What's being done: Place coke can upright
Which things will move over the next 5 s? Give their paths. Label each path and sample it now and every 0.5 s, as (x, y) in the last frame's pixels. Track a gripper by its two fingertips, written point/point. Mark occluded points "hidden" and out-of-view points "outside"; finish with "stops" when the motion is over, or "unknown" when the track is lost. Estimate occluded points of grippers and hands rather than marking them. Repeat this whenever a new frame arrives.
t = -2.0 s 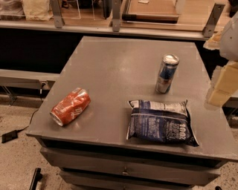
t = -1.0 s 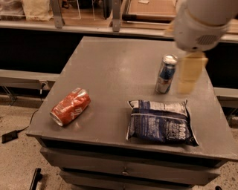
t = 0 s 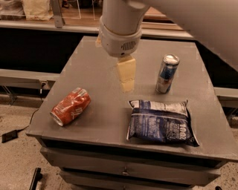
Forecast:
red coke can: (71, 106) (71, 106) (71, 106) (71, 106) (71, 106) (71, 106) (71, 106) (72, 107) (75, 105) (77, 104) (86, 96)
robot gripper: (128, 94)/(97, 45) (116, 104)/(83, 61) (103, 115)/(69, 75) (95, 121)/(58, 84) (88, 128)/(49, 92) (85, 134)/(46, 98) (82, 132)/(48, 101) (74, 127)/(57, 108) (76, 126)/(59, 107) (77, 124)/(61, 106) (86, 115)/(70, 96)

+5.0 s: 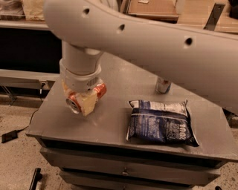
red coke can: (86, 96) (94, 85) (100, 81) (111, 70) (116, 63) (117, 61) (116, 54) (117, 50) (119, 49) (121, 45) (125, 42)
robot gripper: (86, 115)/(70, 96) (94, 102)/(78, 83) (99, 98)/(83, 78) (106, 86)/(93, 64) (110, 79)/(98, 57) (111, 74)/(100, 54) (109, 65)/(100, 46) (110, 61)/(102, 42) (110, 58)/(105, 39) (113, 53)/(108, 34) (116, 48)/(113, 32)

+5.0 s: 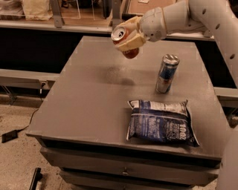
red coke can: (125, 42) (136, 47) (139, 49) (138, 47) (131, 40) (134, 44) (138, 49) (138, 48) (137, 49) (138, 52) (140, 55)
blue and silver red bull can: (167, 74) (168, 75) (169, 75) (169, 75) (169, 74) (169, 74) (174, 75) stops
robot gripper: (116, 48)/(113, 32) (126, 51)/(127, 34) (130, 52)/(132, 35) (128, 50)/(130, 33) (122, 42)/(124, 27) (125, 43)/(127, 30) (130, 47)/(133, 34) (129, 46)/(132, 34) (129, 47)/(132, 35) (130, 49)/(134, 38) (133, 52)/(136, 41)

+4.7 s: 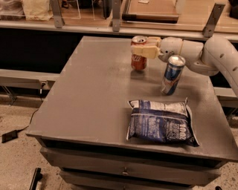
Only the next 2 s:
robot gripper: (131, 50)/(135, 39) (133, 53)/(137, 42) (136, 58)/(143, 42) (138, 62)/(150, 40) (140, 56)/(155, 33)

